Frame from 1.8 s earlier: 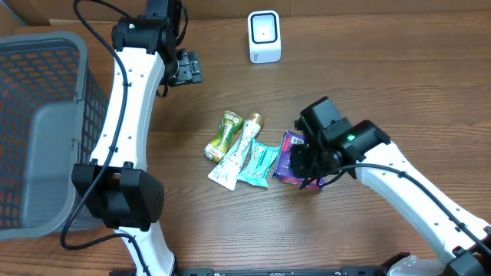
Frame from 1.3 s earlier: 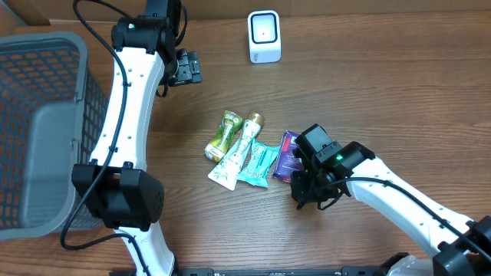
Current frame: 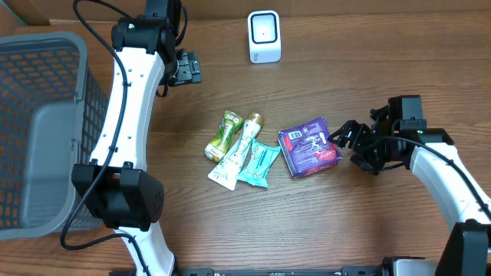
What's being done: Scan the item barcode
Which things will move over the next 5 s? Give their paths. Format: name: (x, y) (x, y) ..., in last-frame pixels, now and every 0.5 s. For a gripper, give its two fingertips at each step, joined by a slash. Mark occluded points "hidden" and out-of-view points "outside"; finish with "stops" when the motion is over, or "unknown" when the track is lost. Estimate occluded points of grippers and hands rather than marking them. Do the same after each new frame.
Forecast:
purple pad package: (308, 147) (306, 146) (303, 145) (304, 144) (317, 130) (324, 125) (329, 124) stops
right gripper: (330, 139)/(352, 159) (308, 148)/(327, 163) (286, 157)/(302, 167) (278, 156)/(287, 168) (294, 146)/(308, 158) (345, 88)/(361, 100) (405, 18)/(418, 31) (442, 23)/(456, 41) (445, 38)/(463, 75) (366, 116)/(387, 140) (339, 126)/(357, 144)

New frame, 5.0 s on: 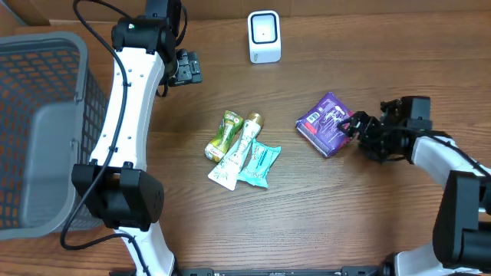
purple pad package: (329, 124) (327, 123) (329, 124) (325, 105) (320, 76) (325, 41) hidden hidden hidden hidden (268, 5)
right gripper: (339, 126)/(357, 144) (329, 128)/(340, 138) (335, 127)/(345, 136) (332, 109)/(341, 116) (330, 82)/(337, 89) (335, 49)/(342, 57) outside outside outside (272, 3)/(278, 5) (268, 6)/(274, 7)

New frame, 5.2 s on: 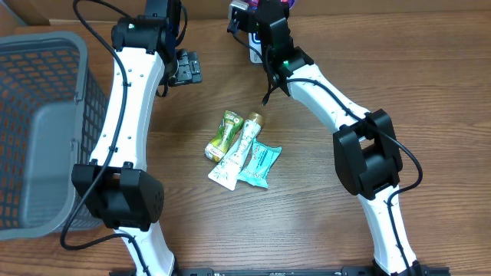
purple pad package: (268, 5) (264, 12) (307, 45) (341, 82) (362, 125) (380, 134) (390, 140) stops
teal wipes packet: (259, 163) (259, 163) (259, 163) (259, 163) (259, 163) (259, 163) (259, 163) (259, 163) (262, 164) (278, 166) (288, 168)
right gripper: (266, 9)/(272, 11) (261, 17)/(267, 18) (304, 50)/(311, 56) (341, 84)/(348, 92) (366, 116)/(374, 125) (369, 105)/(391, 120) (330, 105)/(360, 120) (257, 136)/(283, 147) (253, 154)/(276, 165) (270, 148)/(291, 160) (279, 150)/(300, 160)

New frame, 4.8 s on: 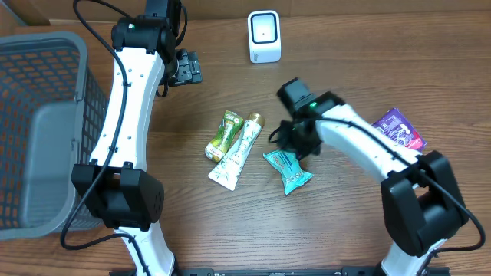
teal wipes packet: (288, 168) (288, 168) (288, 168) (284, 167) (280, 166) (285, 159) (303, 148) (320, 136) (324, 135) (322, 138) (313, 144)
right gripper: (279, 144)/(299, 157) (278, 159)/(301, 163) (268, 174)/(287, 183) (271, 177)/(286, 189) (270, 170)/(282, 181) (279, 162)/(289, 167) (300, 153)/(309, 155) (320, 139)/(328, 143) (330, 126)/(338, 135) (329, 127)/(337, 138) (311, 143)/(325, 150)

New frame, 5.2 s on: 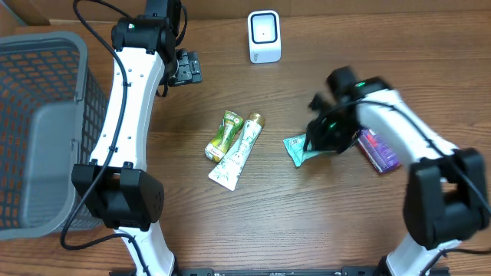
teal wipes packet: (310, 146) (310, 146) (309, 149) (303, 156) (298, 146) (305, 108) (317, 68) (326, 35) hidden (279, 12) (270, 18)
right gripper: (305, 146)/(322, 150) (314, 138)/(331, 141) (316, 137)/(333, 140) (311, 147)/(324, 151) (311, 138)/(320, 141) (320, 100)/(328, 104) (334, 63)/(341, 69) (344, 34)/(351, 41) outside (275, 15)/(281, 16) (267, 22)/(273, 24)

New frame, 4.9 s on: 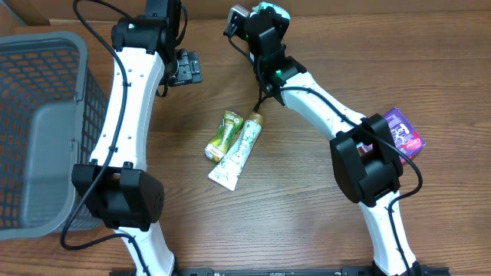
teal wipes packet: (271, 18) (266, 18) (268, 23) (281, 32) (337, 62) (392, 95) (400, 126) (394, 136) stops
right gripper: (268, 22)/(274, 24) (264, 22)/(270, 24) (265, 26)/(271, 27) (279, 34)/(285, 36) (346, 63)/(351, 67) (409, 95)/(414, 100) (415, 117)/(431, 135) (370, 87)/(400, 110) (292, 92)/(323, 108) (245, 125)/(272, 137) (237, 142)/(259, 152)

